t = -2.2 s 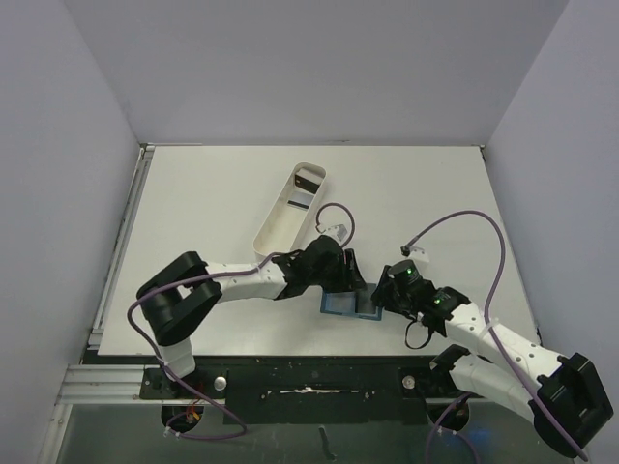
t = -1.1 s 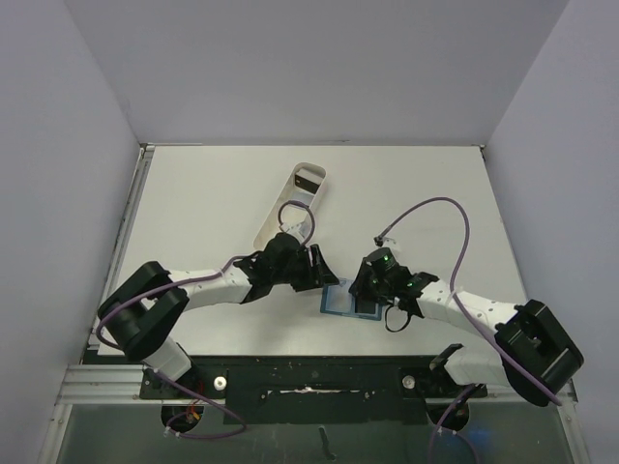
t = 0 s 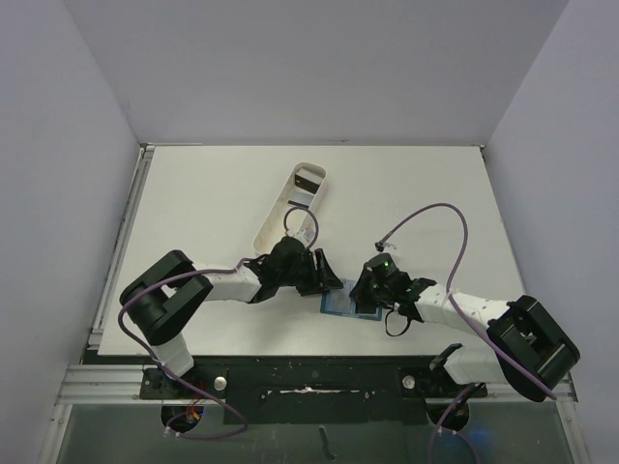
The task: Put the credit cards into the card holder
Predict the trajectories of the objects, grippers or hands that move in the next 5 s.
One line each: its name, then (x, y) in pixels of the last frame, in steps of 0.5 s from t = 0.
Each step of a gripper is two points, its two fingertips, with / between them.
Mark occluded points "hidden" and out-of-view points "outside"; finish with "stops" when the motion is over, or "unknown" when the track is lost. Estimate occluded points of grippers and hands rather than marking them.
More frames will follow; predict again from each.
robot's left gripper: (331, 289)/(342, 286) (338, 289)/(344, 286) (347, 289)/(352, 287) (360, 288)/(365, 286) (353, 288)/(362, 286) (300, 218)/(318, 213) (298, 185)/(312, 175) (305, 186)/(313, 179) (303, 183)/(309, 176) (303, 177)/(309, 171) (308, 182)/(313, 176)
robot's right gripper: (351, 295)/(352, 295) (351, 295)/(352, 295) (353, 291)/(359, 293) (364, 286)/(370, 288) (371, 286)/(382, 289) (372, 287)/(385, 290) (367, 288)/(380, 291) (362, 287)/(376, 289) (359, 288)/(374, 290) stops

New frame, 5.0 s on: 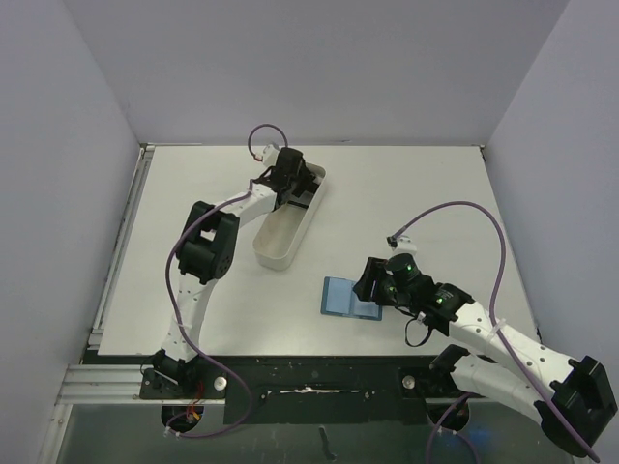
black credit card: (307, 183) (307, 183) (306, 182) (306, 182) (305, 183) (300, 186) (313, 217) (326, 249) (345, 278) (346, 293) (345, 297)
robot's left gripper: (308, 182)/(313, 176) (308, 181)/(311, 177) (308, 179)/(310, 177) (308, 178)/(308, 177) (303, 178)/(303, 178) (299, 187)/(299, 187) (302, 195)/(302, 195) (314, 244)/(314, 244) (340, 281)/(340, 281) (341, 293)/(341, 293) (340, 297)/(340, 297)
robot's right gripper: (355, 288)/(371, 290) (355, 288)/(371, 290) (355, 288)/(371, 290) (354, 288)/(370, 290) (353, 289)/(369, 291) (353, 289)/(369, 291) (355, 286)/(371, 288) (366, 287)/(379, 291) (373, 290)/(383, 293) (374, 295)/(381, 297) (373, 295)/(380, 297)

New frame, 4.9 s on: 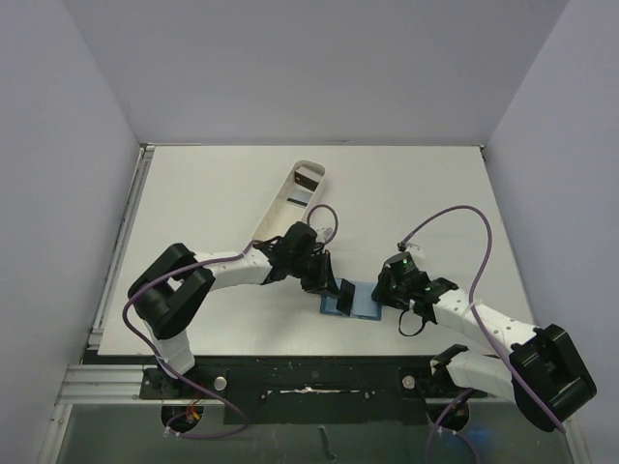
robot's left gripper: (340, 296)/(340, 296) (340, 302)/(340, 302) (343, 301)/(343, 301) (343, 299)/(343, 299) (343, 300)/(343, 300) (344, 300)/(344, 300) (347, 302)/(348, 301) (345, 296)/(351, 295) (345, 294)/(353, 293) stops
robot's right gripper: (373, 295)/(380, 297) (373, 295)/(380, 297) (373, 296)/(381, 298) (373, 298)/(379, 300) (371, 299)/(376, 301) (370, 306)/(378, 309) (367, 307)/(372, 310) (374, 305)/(380, 307) stops

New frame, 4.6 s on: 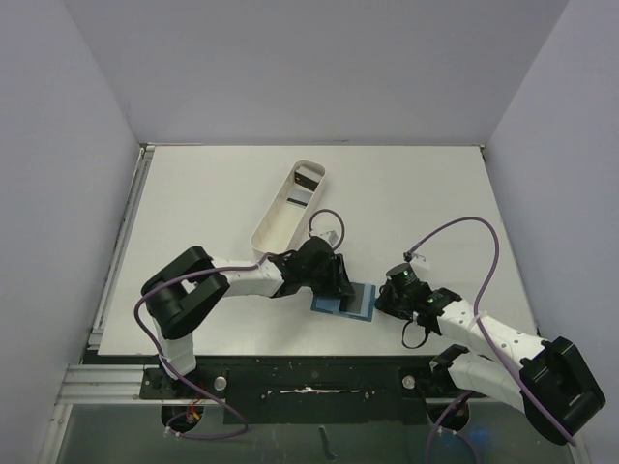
robot's left gripper: (344, 294)/(353, 293) (349, 293)/(357, 292) (353, 293)/(360, 292) (348, 290)/(360, 288) (303, 229)/(324, 223) (265, 180)/(281, 172) (283, 189)/(292, 181) (304, 177)/(312, 170) stops
robot's right gripper: (377, 303)/(381, 305) (375, 302)/(379, 304) (374, 301)/(378, 303) (372, 299)/(381, 303) (373, 288)/(390, 294) (370, 278)/(387, 283) (364, 276)/(380, 280) stops

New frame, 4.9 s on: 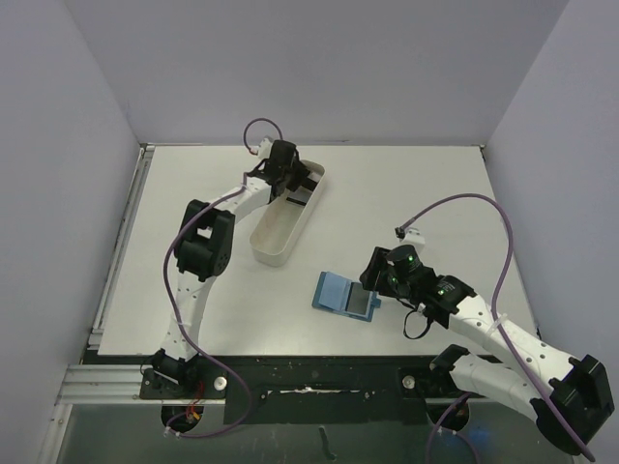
robot's left gripper: (305, 177)/(310, 172) (307, 178)/(310, 175) (308, 169)/(310, 167) (304, 178)/(308, 172) (306, 178)/(309, 174) (307, 175)/(308, 174) (308, 169)/(309, 169) (305, 182)/(308, 179) (285, 204)/(288, 201) (267, 237)/(271, 234) (260, 252)/(265, 249)

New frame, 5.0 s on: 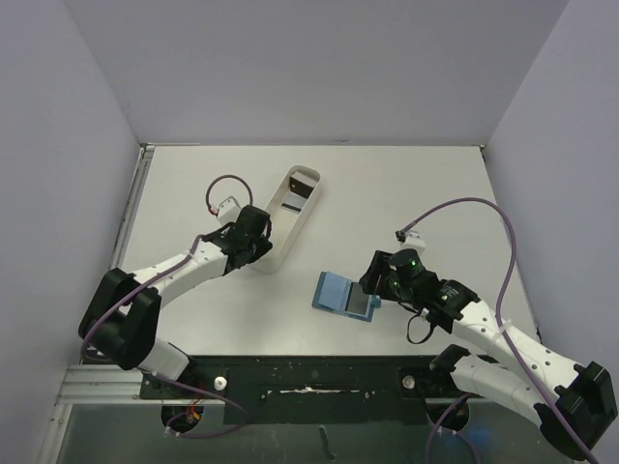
white oblong tray: (285, 219) (277, 230) (269, 240) (263, 247) stops
black credit card: (301, 188) (292, 203) (283, 218) (277, 229) stops
robot's left gripper: (261, 250)/(265, 247) (243, 272)/(249, 268) (222, 280)/(238, 268) (235, 243)/(249, 233) (261, 221)/(271, 213) (274, 214)/(282, 208) (278, 216)/(285, 209) (284, 213)/(289, 208) (290, 206)/(291, 204) (287, 207)/(292, 203) (284, 208)/(288, 204)

